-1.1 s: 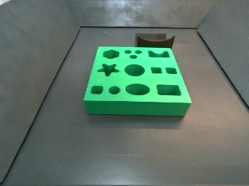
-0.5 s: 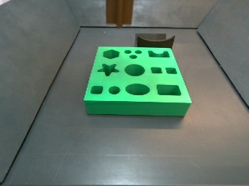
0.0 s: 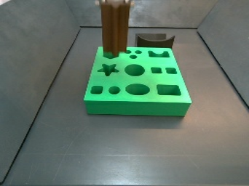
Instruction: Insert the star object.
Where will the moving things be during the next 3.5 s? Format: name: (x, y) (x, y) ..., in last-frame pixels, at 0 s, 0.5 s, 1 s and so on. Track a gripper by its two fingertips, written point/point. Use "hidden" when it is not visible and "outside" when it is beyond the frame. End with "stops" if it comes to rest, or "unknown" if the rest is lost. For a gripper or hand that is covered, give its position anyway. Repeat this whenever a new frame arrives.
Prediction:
brown star-shaped peg: (115, 28) (114, 45) (106, 51) (104, 51) (108, 51) (110, 54) (111, 61) (112, 66)
robot gripper: (104, 5)/(126, 6) (104, 26)/(125, 26) (96, 33)/(117, 33) (95, 33)/(115, 34) (98, 33)/(119, 34) (101, 35)/(121, 37) (103, 43)/(122, 44) (104, 49)/(123, 50)

